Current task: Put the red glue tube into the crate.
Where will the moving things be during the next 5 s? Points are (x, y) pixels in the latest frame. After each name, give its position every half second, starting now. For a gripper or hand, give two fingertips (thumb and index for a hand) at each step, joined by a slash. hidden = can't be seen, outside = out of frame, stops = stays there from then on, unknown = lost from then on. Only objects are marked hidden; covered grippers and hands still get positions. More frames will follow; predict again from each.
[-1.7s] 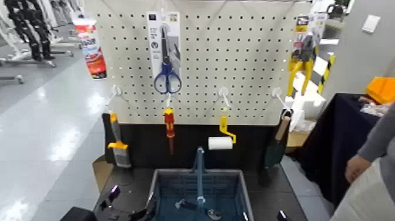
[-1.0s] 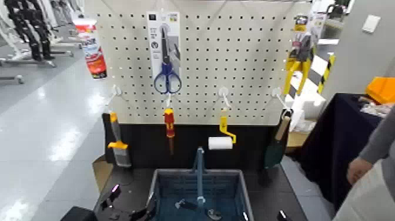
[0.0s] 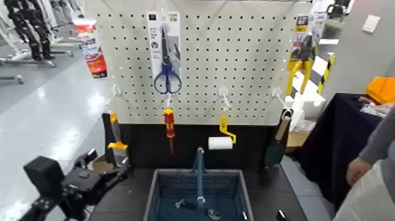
red glue tube: (94, 56) (94, 56) (94, 56) (94, 56) (94, 56) (94, 56) (94, 55) (96, 54) (95, 48) (98, 38) (114, 33)
robot's left gripper: (96, 154)/(128, 162) (77, 127)/(108, 136) (69, 103)/(95, 113) (70, 85)/(90, 96) (78, 72)/(94, 83) (91, 65)/(104, 76) (101, 64)/(106, 69) (103, 63)/(105, 65) (103, 59)/(105, 60) (101, 45)/(103, 46) (119, 36)/(121, 37)
robot's right gripper: (242, 219)/(278, 215) (242, 218)/(278, 214) (240, 216)/(276, 212) (238, 214)/(273, 211) (236, 213)/(271, 209) stops

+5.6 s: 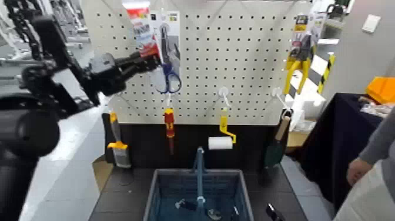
red glue tube: (147, 45) (156, 81) (165, 118) (174, 154) (176, 174) (179, 185) (185, 195) (202, 210) (218, 217) stops
human hand: (352, 184)/(348, 181) (352, 184)/(348, 181) (352, 184)/(348, 181) (352, 184)/(348, 181) (351, 184)/(347, 181) (351, 184)/(347, 181) (351, 184)/(347, 182) (352, 185)/(348, 182) (354, 186)/(350, 183) (356, 188)/(352, 185) (359, 192)/(354, 189)
robot's left gripper: (155, 56)/(157, 58) (174, 96)/(175, 97) (177, 133)/(178, 134) (179, 163)/(180, 164) (180, 181)/(181, 182) (182, 194)/(183, 195) (179, 194)/(182, 197) (171, 174)/(182, 184) (166, 160)/(180, 174) (161, 156)/(176, 170) (158, 154)/(174, 168)

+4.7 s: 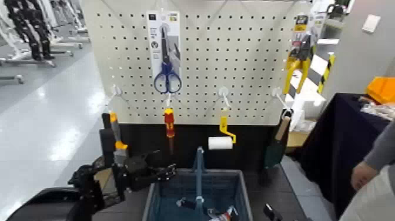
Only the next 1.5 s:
human hand: (357, 188)/(352, 185) (360, 194)/(356, 191) (364, 199)/(359, 196) (367, 202)/(362, 199)
robot's left gripper: (160, 155)/(175, 169) (158, 153)/(173, 167) (149, 151)/(167, 163) (136, 148)/(158, 160)

